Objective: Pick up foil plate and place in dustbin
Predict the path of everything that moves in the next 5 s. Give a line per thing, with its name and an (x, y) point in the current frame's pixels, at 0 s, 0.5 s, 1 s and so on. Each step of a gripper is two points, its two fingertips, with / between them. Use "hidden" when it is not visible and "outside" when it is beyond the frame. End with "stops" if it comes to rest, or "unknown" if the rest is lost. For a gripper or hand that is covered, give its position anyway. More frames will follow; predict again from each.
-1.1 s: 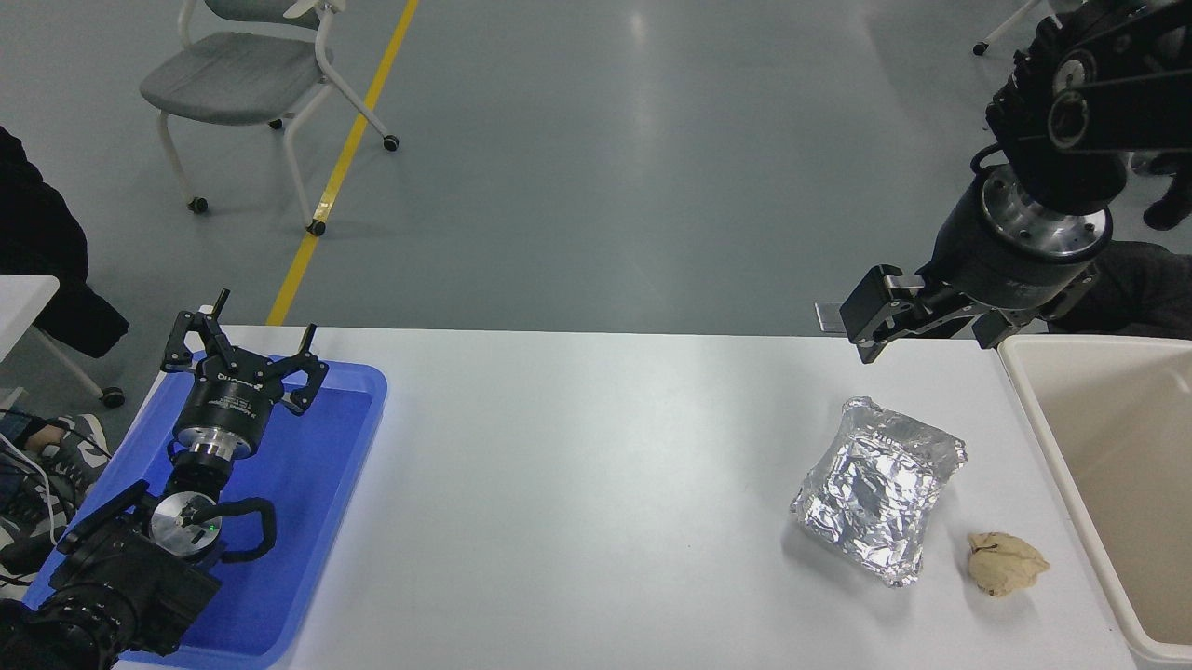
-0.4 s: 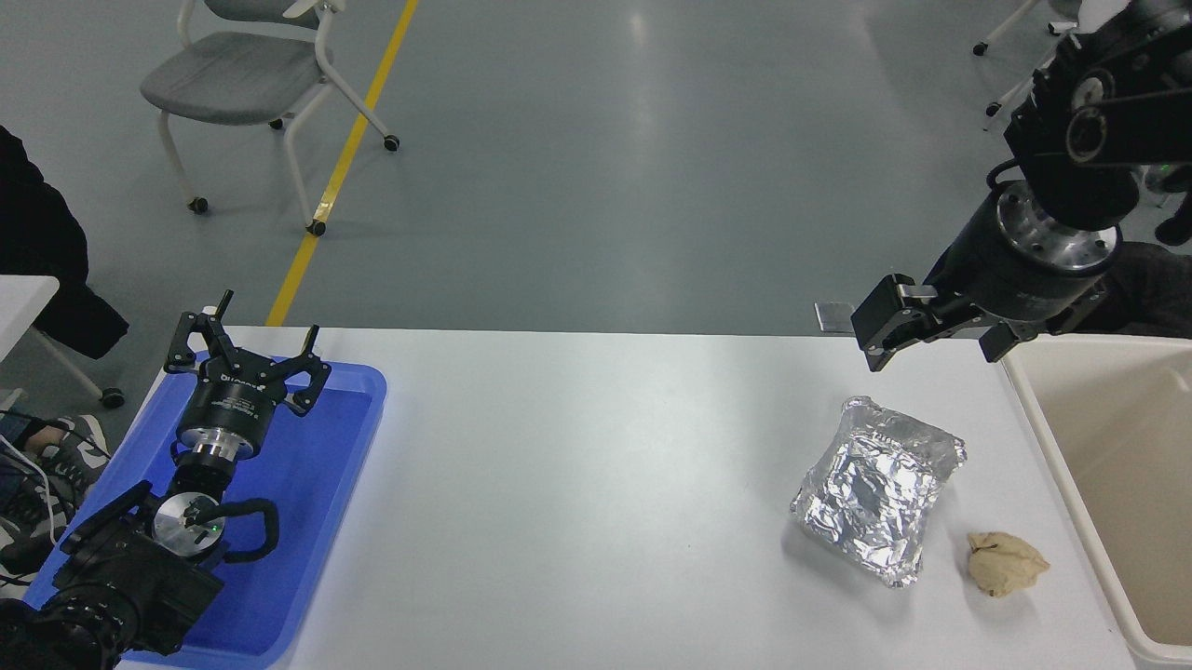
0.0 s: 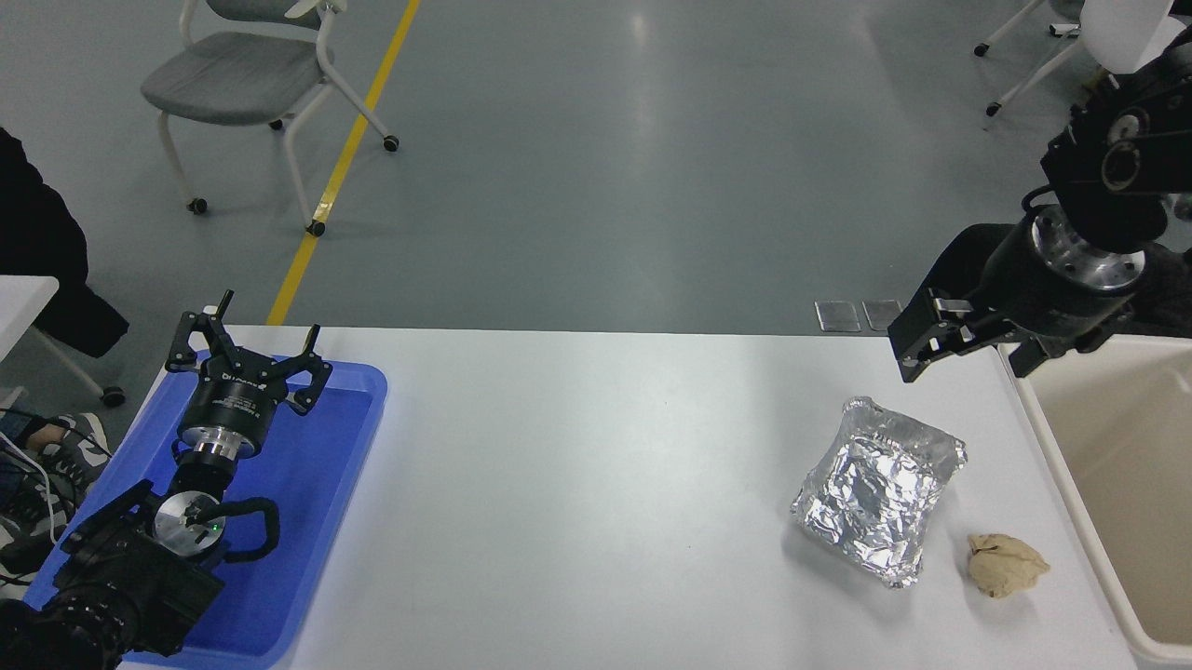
crumpled foil plate: (877, 490) (877, 490) (877, 490) (877, 490) (877, 490) (870, 502) (883, 455) (950, 368) (989, 313) (1092, 313) (1181, 353)
robot's right gripper: (915, 369)/(1018, 367) (916, 399)/(1003, 402) (915, 465)/(994, 475) (909, 496)/(983, 511) (926, 510)/(926, 510) (917, 501)/(917, 501) (937, 436)/(937, 436) (1008, 345)/(1008, 345) (1050, 285)/(1050, 285) outside outside

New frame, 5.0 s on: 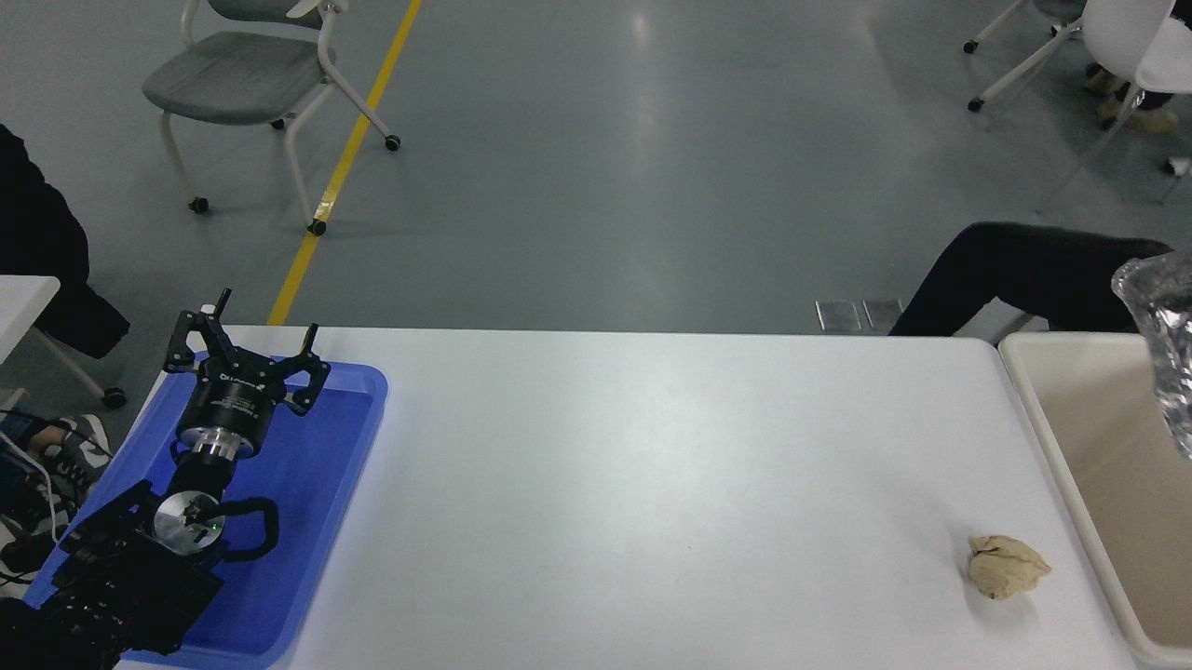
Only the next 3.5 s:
crumpled foil plate: (1183, 354) (1181, 416) (1157, 459) hidden hidden hidden hidden hidden
robot's right gripper: outside outside outside outside (1071, 399)/(1162, 412) (965, 389)/(1049, 391) (865, 423)/(950, 421) (863, 396)/(957, 382)

